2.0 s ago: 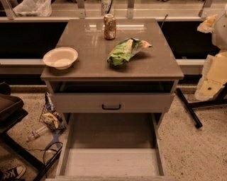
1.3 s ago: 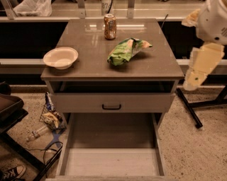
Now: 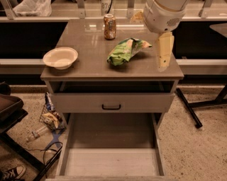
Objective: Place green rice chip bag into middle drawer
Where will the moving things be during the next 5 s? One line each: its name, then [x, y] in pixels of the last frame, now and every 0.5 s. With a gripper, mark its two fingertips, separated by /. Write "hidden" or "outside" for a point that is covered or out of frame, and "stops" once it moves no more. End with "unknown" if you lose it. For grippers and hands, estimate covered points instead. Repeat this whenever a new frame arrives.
green rice chip bag: [127, 51] [127, 51] [127, 51] [127, 51] [127, 51] [126, 51] [126, 50] [125, 46] [124, 37] [133, 29] [151, 34]
robot gripper: [131, 20]/[162, 70] [128, 19]/[157, 64] [125, 17]/[154, 57] [119, 22]/[145, 58] [113, 34]/[133, 64] [115, 41]/[128, 61] [115, 44]/[124, 56] [114, 40]/[122, 52] [112, 30]/[120, 43] [121, 20]/[130, 36] [139, 22]/[147, 41]

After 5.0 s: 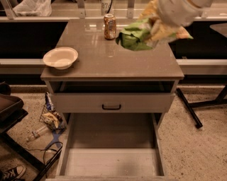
green rice chip bag: [151, 34] [177, 57] [187, 68] [184, 81] [180, 110] [173, 123] [170, 128] [159, 132] [147, 137] [136, 140] [127, 141]
robot gripper: [139, 22]/[147, 41] [167, 43]/[172, 65] [178, 54]/[182, 75] [175, 68]/[179, 88] [174, 96]/[176, 116] [167, 111]/[169, 129] [165, 116]/[166, 133] [154, 121]/[155, 137] [143, 126]/[144, 142] [133, 130]/[134, 144] [123, 132]/[124, 145]

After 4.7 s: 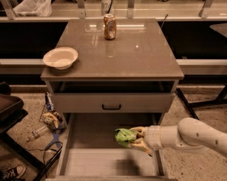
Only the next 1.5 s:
green rice chip bag: [132, 140] [124, 141] [121, 142] [120, 144]
robot gripper: [129, 130]/[130, 145] [120, 132]/[121, 145] [116, 134]/[118, 147] [115, 135]/[118, 148]

